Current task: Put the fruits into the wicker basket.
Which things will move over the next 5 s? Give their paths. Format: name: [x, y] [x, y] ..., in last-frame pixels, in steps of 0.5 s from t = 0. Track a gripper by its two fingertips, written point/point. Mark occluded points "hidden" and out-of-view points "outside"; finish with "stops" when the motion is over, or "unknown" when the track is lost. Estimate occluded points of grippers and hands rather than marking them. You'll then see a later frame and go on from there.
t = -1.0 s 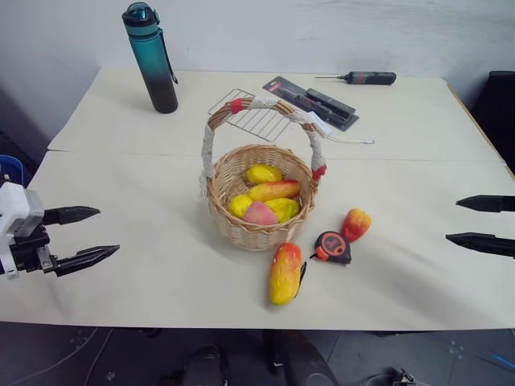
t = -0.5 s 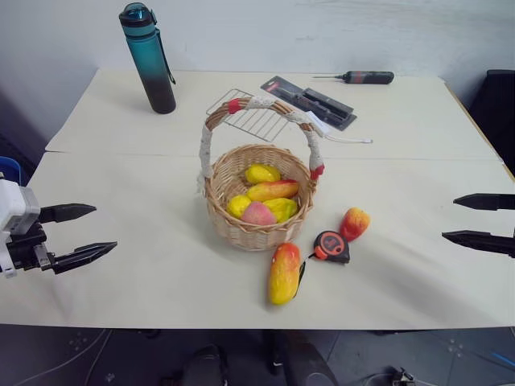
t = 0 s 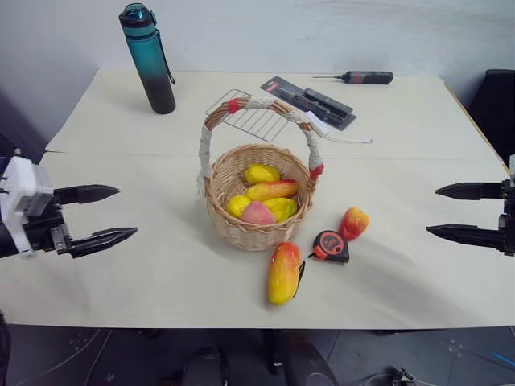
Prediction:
orange and black tape measure: [331, 247] [331, 247] [329, 246] [367, 242] [437, 235] [445, 238] hidden [445, 238] stops
large red-yellow mango: [284, 273] [284, 273] [284, 273] [283, 273] [282, 273] [282, 273] [282, 273] [282, 273] [270, 276] [307, 262] [278, 162]
left gripper: [120, 191]/[138, 229] [232, 211]/[224, 269] [243, 209]/[235, 267] [247, 199]/[240, 257] [245, 190]/[240, 247] [239, 187]/[237, 242] [238, 191]/[236, 248] [231, 191]/[229, 246] [228, 188]/[227, 244] [219, 183]/[221, 236] [210, 175]/[216, 225]
right gripper: [435, 191]/[426, 228] [331, 227]/[329, 267] [329, 229]/[323, 265] [366, 230]/[357, 252] [434, 228]/[421, 240] [469, 224]/[439, 232] [360, 240]/[351, 254] [298, 269]/[291, 272] [272, 272]/[266, 275] [314, 249]/[304, 265] [290, 149]/[270, 173]

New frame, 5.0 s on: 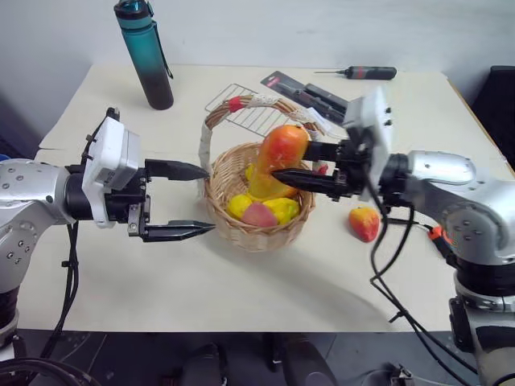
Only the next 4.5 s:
large red-yellow mango: [278, 162] [273, 174] [273, 181] [274, 183] [274, 183] [274, 183] [275, 183] [269, 182] [286, 176] [353, 141]
small red-yellow fruit: [360, 222] [360, 222] [360, 222] [360, 222] [367, 222] [344, 185] [292, 199] [285, 199] [303, 196] [367, 171]
wicker basket: [260, 185] [268, 183] [266, 185] [264, 183] [264, 183] [264, 183] [263, 183] [259, 183] [278, 177] [353, 139]
oval yellow fruit: [262, 175] [261, 175] [259, 175] [257, 173] [257, 173] [257, 173] [256, 173] [252, 172] [269, 168] [332, 139]
slender red-yellow mango: [272, 190] [278, 188] hidden hidden hidden hidden hidden hidden hidden [352, 146]
yellow lemon: [239, 206] [248, 208] [248, 211] [246, 209] [246, 209] [246, 209] [245, 209] [242, 208] [256, 200] [309, 149]
pink peach: [258, 216] [272, 215] [273, 217] [270, 214] [270, 214] [270, 214] [270, 214] [266, 214] [280, 209] [332, 172]
left gripper: [210, 175]/[216, 225] [216, 170]/[221, 222] [229, 166]/[229, 217] [249, 175]/[247, 231] [253, 176]/[252, 232] [229, 166]/[233, 220] [229, 164]/[234, 218] [229, 162]/[233, 216] [232, 158]/[235, 212] [238, 156]/[242, 209]
right gripper: [290, 149]/[270, 173] [326, 151]/[307, 190] [419, 168]/[402, 204] [403, 206]/[376, 221] [372, 210]/[348, 220] [346, 176]/[324, 191] [304, 173]/[281, 196] [338, 155]/[312, 169] [337, 151]/[314, 156] [418, 131]/[402, 134]

